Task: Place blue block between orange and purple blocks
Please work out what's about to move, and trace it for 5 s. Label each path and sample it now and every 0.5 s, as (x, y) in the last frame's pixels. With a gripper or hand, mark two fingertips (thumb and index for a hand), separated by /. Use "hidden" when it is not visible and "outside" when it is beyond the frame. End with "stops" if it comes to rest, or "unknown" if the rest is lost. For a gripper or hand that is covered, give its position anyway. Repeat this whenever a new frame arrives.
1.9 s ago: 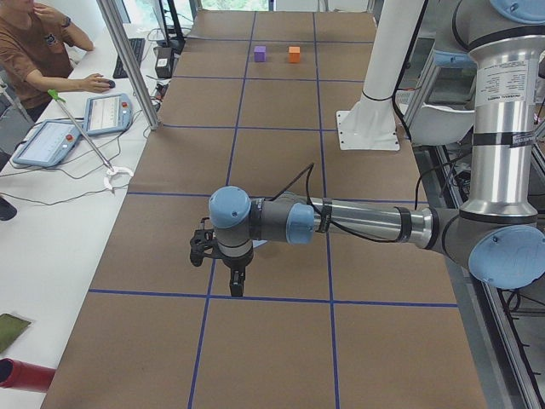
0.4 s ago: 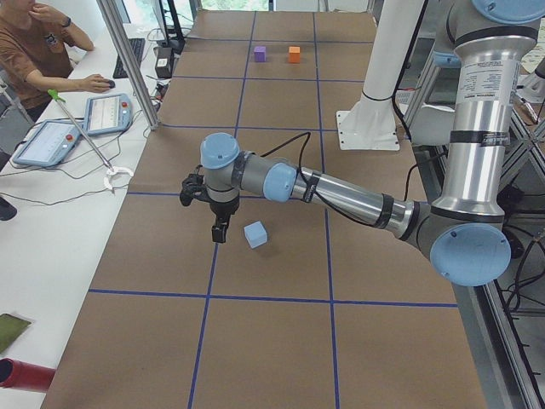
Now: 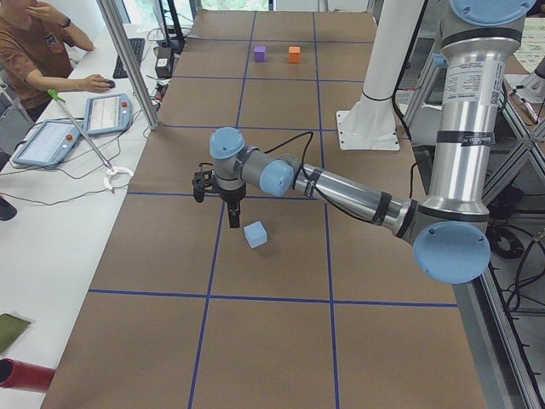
light blue block: (255, 234) (255, 234) (255, 234) (255, 235) (255, 235) (255, 236) (255, 216) (253, 177) (251, 138) (250, 120) (250, 121)
hand on the left: (28, 12)/(26, 6) (31, 11)/(29, 5) (31, 11)/(28, 5) (33, 11)/(30, 5) (35, 10)/(33, 4) (34, 11)/(32, 5) (34, 14)/(35, 13) (34, 20)/(41, 27) (50, 54)/(55, 61) (61, 78)/(65, 83) (61, 78)/(65, 83)
robot's left gripper: (237, 226)/(236, 203) (249, 227)/(241, 208) (253, 238)/(243, 220) (255, 240)/(245, 222) (258, 241)/(248, 223) (263, 242)/(255, 225) (265, 229)/(259, 217) (261, 189)/(256, 178) (256, 137)/(256, 129) (251, 120)/(252, 113) (251, 123)/(252, 115)

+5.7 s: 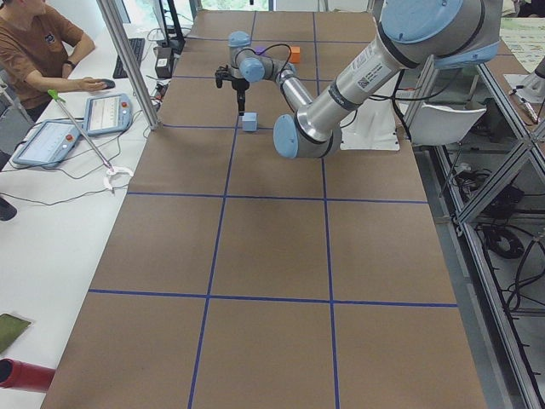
light blue block: (250, 122) (250, 122) (250, 122) (250, 122) (250, 122) (250, 122) (250, 122) (250, 122) (252, 101) (254, 78) (258, 63)
robot's left gripper: (241, 115)/(241, 103) (231, 131)/(233, 117) (226, 166)/(231, 150) (217, 190)/(226, 172) stops
robot's right gripper: (252, 6)/(252, 1) (243, 42)/(245, 34) (244, 80)/(246, 70) (245, 107)/(245, 95) (250, 119)/(249, 106) (251, 122)/(251, 109) (251, 125)/(250, 112) (250, 125)/(249, 114) (247, 114)/(248, 107) (254, 80)/(255, 73) (258, 58)/(258, 51)

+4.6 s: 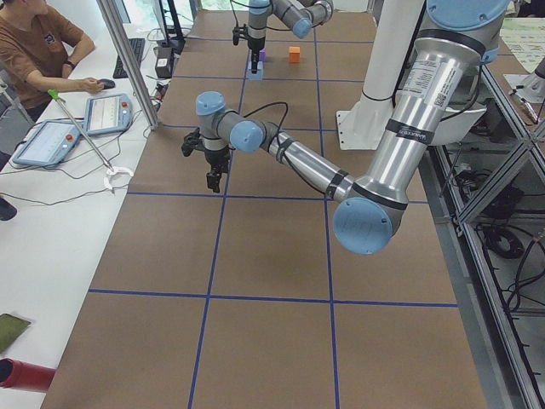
light blue block: (255, 71) (260, 59) (265, 48) (269, 41) (271, 46) (274, 51) stops
robot's right gripper: (255, 73)/(256, 66) (260, 52)/(260, 46) (266, 40)/(265, 35) (269, 39)/(268, 34) (271, 43)/(270, 38) (274, 50)/(273, 44) (273, 53)/(272, 48) (273, 54)/(272, 49) (275, 53)/(274, 48) (275, 53)/(274, 47) (275, 50)/(274, 41)

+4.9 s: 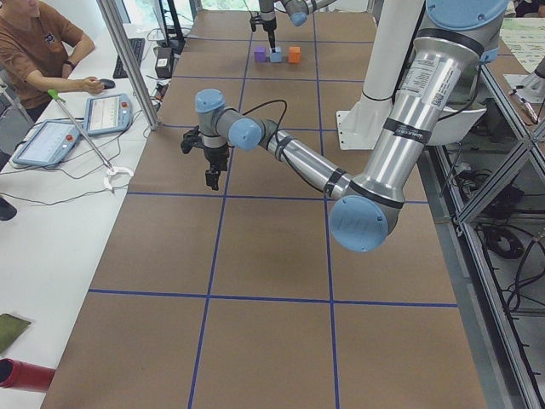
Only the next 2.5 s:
robot's left gripper: (216, 189)/(225, 172) (210, 193)/(221, 175) (198, 234)/(212, 212) (208, 265)/(220, 238) (229, 301)/(236, 271) (241, 311)/(245, 279)
robot's right gripper: (275, 51)/(274, 42) (273, 31)/(272, 22) (276, 15)/(274, 7) (282, 9)/(282, 3) stops

